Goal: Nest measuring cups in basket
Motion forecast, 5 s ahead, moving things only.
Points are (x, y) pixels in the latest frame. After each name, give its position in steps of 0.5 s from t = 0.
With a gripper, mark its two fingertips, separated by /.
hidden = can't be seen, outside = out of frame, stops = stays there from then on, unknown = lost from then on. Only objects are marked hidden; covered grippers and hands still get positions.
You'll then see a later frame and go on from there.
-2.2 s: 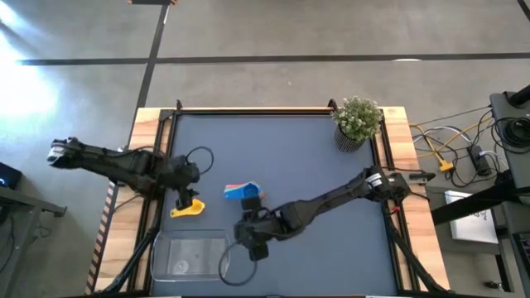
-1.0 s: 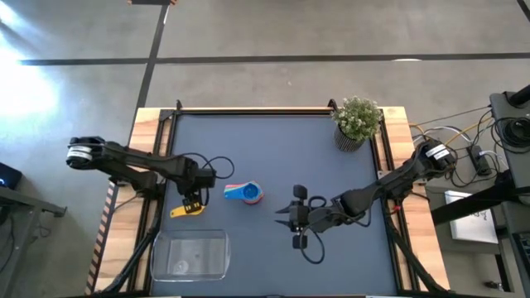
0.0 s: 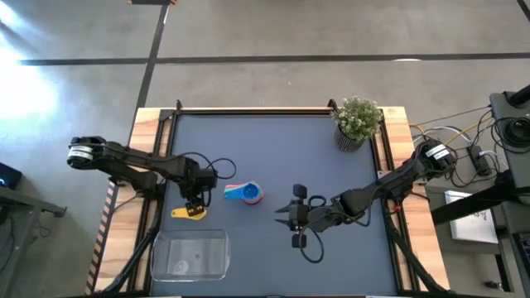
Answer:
yellow measuring cup: (192, 212) (192, 212) (191, 209) (200, 194) (220, 192) (241, 191) stops
robot's left gripper: (194, 199)/(196, 207) (195, 199)/(197, 208) (197, 203)/(197, 204) (207, 189)/(207, 190) (235, 190)/(235, 190) (250, 188)/(250, 188) (250, 186)/(250, 186) (244, 176)/(245, 183) (231, 180)/(232, 190) (234, 183)/(232, 202) (236, 186)/(235, 203)
robot's right gripper: (274, 218)/(275, 212) (274, 219)/(275, 213) (274, 219)/(275, 213) (274, 218)/(275, 212) (283, 223)/(284, 216) (286, 223)/(287, 216) (286, 223)/(287, 216) (287, 222)/(288, 215) (287, 218)/(288, 212) stops

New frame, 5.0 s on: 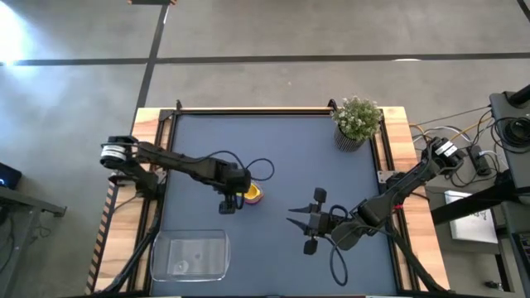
yellow measuring cup: (245, 191) (246, 191) (246, 190) (246, 190) (246, 190) (234, 189) (216, 192) (189, 211) (184, 231) (191, 243) (197, 250)
blue measuring cup: (244, 193) (246, 192) (247, 192) (247, 192) (247, 191) (235, 190) (218, 193) (192, 213) (186, 233) (193, 245) (198, 252)
green measuring cup: (245, 192) (247, 192) (248, 192) (248, 192) (248, 191) (237, 191) (220, 195) (195, 215) (189, 234) (195, 247) (200, 252)
pink measuring cup: (248, 193) (249, 193) (249, 193) (249, 192) (249, 192) (239, 192) (224, 196) (200, 216) (194, 236) (199, 248) (204, 254)
robot's left gripper: (236, 186)/(235, 203) (235, 192)/(235, 198) (234, 187)/(235, 202) (234, 186)/(234, 199) (234, 189)/(234, 195) (232, 187)/(232, 193) (207, 190)/(207, 197) (183, 211)/(182, 219) (176, 230)/(175, 238) (183, 241)/(181, 249) (188, 247)/(187, 255)

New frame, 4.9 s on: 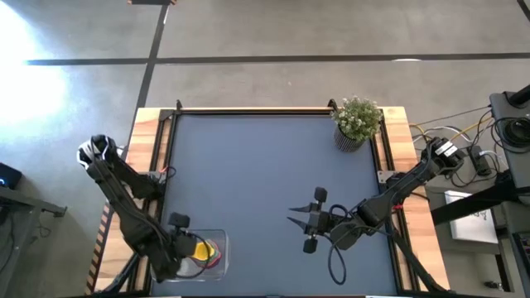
robot's left gripper: (188, 247)/(186, 255) (190, 248)/(189, 255) (189, 247)/(187, 260) (171, 236)/(168, 257) (204, 239)/(201, 247) (197, 205)/(197, 205) (178, 163)/(178, 163) (169, 156)/(169, 156) (181, 167)/(181, 167) (193, 181)/(193, 181) (202, 195)/(202, 195)
robot's right gripper: (288, 216)/(289, 210) (288, 216)/(289, 210) (288, 216)/(289, 210) (288, 216)/(289, 210) (288, 216)/(289, 210) (282, 228)/(282, 222) (307, 195)/(307, 193) (338, 174)/(338, 174) (339, 178)/(339, 178) (337, 180)/(337, 180) (334, 179)/(334, 179)

